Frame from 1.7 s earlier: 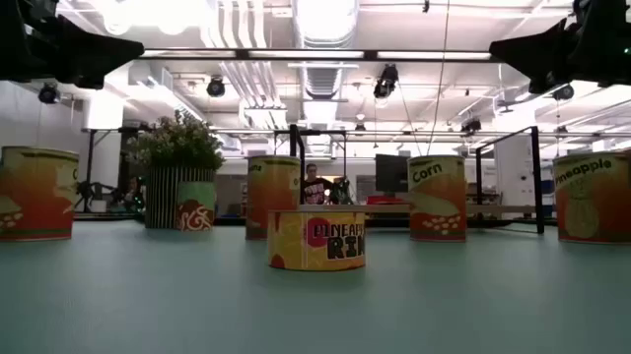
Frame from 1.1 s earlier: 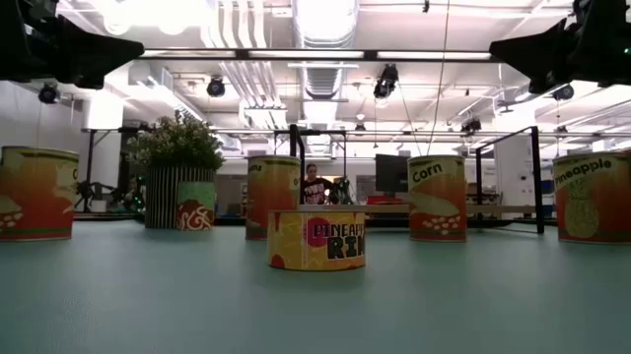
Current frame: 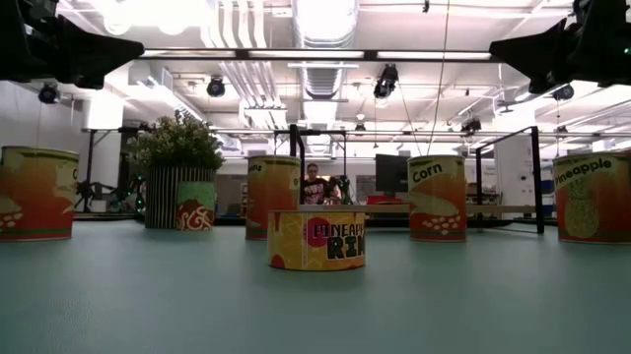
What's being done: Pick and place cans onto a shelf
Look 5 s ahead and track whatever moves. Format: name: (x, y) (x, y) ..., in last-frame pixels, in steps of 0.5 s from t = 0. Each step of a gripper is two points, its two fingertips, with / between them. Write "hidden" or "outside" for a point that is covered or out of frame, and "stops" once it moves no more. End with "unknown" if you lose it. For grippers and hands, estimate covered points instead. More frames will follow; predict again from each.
robot's left gripper: (142, 49)/(142, 49) (142, 49)/(142, 49) (138, 36)/(138, 36) outside outside outside outside outside outside stops
robot's right gripper: (480, 68)/(480, 68) (480, 68)/(480, 68) (480, 65)/(480, 65) (480, 53)/(480, 54) (440, 36)/(440, 37) (429, 70)/(429, 71) (443, 110)/(443, 110) (444, 109)/(443, 111) (443, 143)/(441, 146) (439, 160)/(438, 162) (437, 164)/(438, 166)

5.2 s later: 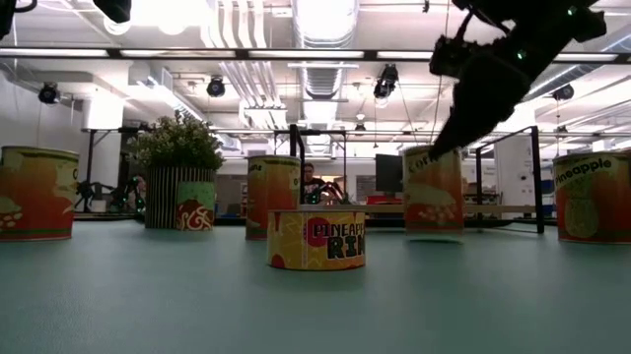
corn can: (433, 190) (381, 137) (335, 136) (343, 164) (339, 172) (337, 176) (340, 180) stops
robot's right gripper: (432, 149)/(432, 155) (386, 87)/(392, 100) (333, 112)/(342, 117) (340, 143)/(349, 147) (336, 152)/(344, 154) (335, 157)/(343, 158) (336, 157)/(345, 158) (347, 122)/(352, 129) (351, 166)/(351, 166) (343, 179)/(343, 179) (340, 172)/(340, 172)

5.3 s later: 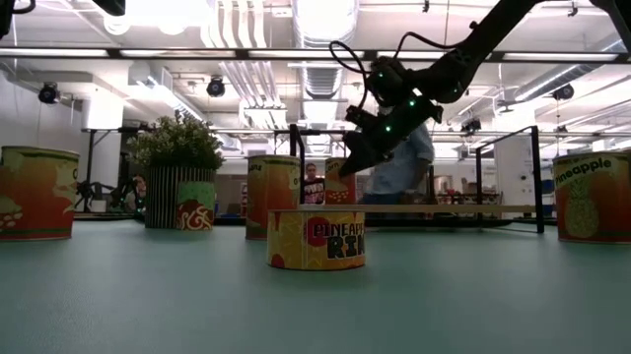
green beans can: (273, 198) (273, 198) (273, 198) (273, 198) (273, 198) (273, 198) (273, 198) (273, 198) (274, 198) (276, 185) (296, 146)
robot's right gripper: (341, 174)/(341, 174) (343, 174)/(344, 174) (334, 136)/(334, 136) (323, 109)/(323, 109) (302, 141)/(302, 141) (299, 145)/(301, 147) (297, 152)/(314, 160) (295, 174)/(316, 178) (260, 194)/(287, 194) (259, 195)/(281, 197) (284, 124)/(297, 137)

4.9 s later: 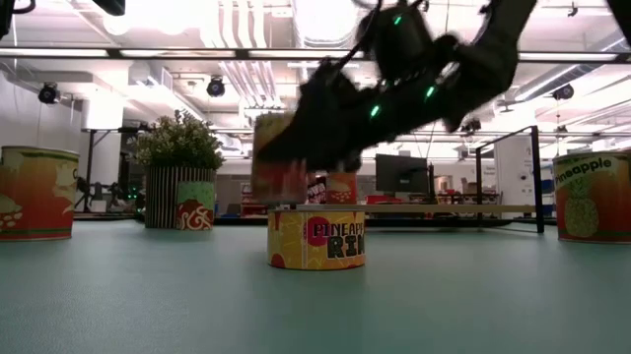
green beans can: (280, 158) (346, 116) (355, 150) (350, 170) (352, 175) stops
robot's right gripper: (268, 148)/(285, 159) (342, 120)/(353, 129) (342, 159)/(356, 162) (338, 176)/(352, 177) (339, 183)/(356, 185) (348, 171)/(365, 174) (371, 140)/(382, 150) (356, 174)/(356, 174) (366, 182)/(367, 182) (384, 176)/(384, 176) (377, 174)/(378, 174)

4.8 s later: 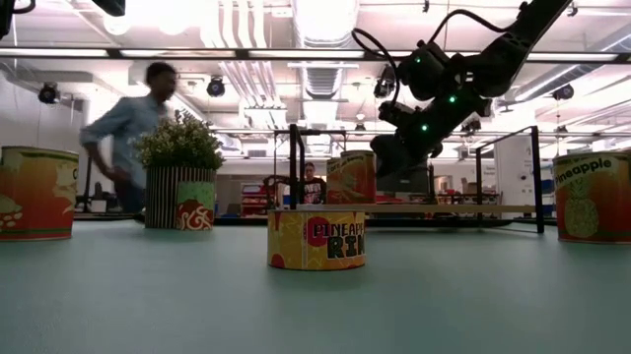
robot's left gripper: outside outside outside outside outside outside outside outside outside (124, 58)/(124, 58) (34, 107)/(34, 107)
robot's right gripper: (379, 176)/(379, 176) (371, 168)/(371, 168) (369, 165)/(369, 165) (375, 160)/(376, 160) (350, 172)/(350, 172) (350, 174)/(350, 174) (351, 174)/(351, 174) (342, 144)/(342, 144) (364, 40)/(364, 40) (396, 15)/(396, 15) (399, 17)/(399, 17)

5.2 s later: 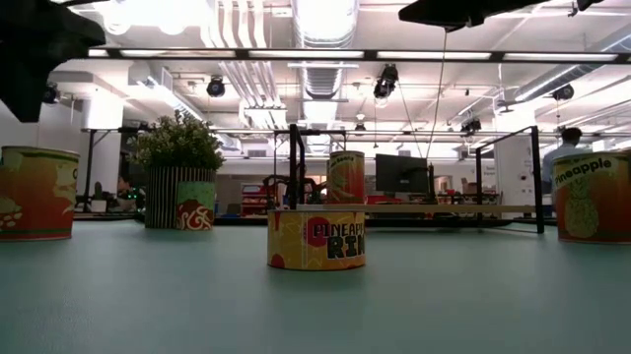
corn can: (36, 194) (36, 194) (36, 194) (36, 194) (36, 194) (36, 194) (36, 194) (105, 142) (191, 78) (287, 66) (352, 98)
robot's left gripper: (27, 125)/(29, 125) (6, 135)/(41, 133) (3, 139)/(57, 138) (5, 143)/(58, 144) (11, 145)/(64, 147) (9, 150)/(62, 154) (7, 172)/(59, 176) (31, 156)/(77, 156) (172, 64)/(211, 45) (272, 50)/(311, 36) (333, 85)/(371, 74)
robot's right gripper: (399, 17)/(399, 17) (400, 15)/(399, 15) (400, 14)/(399, 15) (400, 14)/(399, 14) (400, 15)/(400, 15) (400, 16)/(400, 16) (400, 17)/(400, 17) (401, 21)/(401, 21) (420, 16)/(419, 16) (453, 10)/(453, 10) (463, 5)/(463, 5)

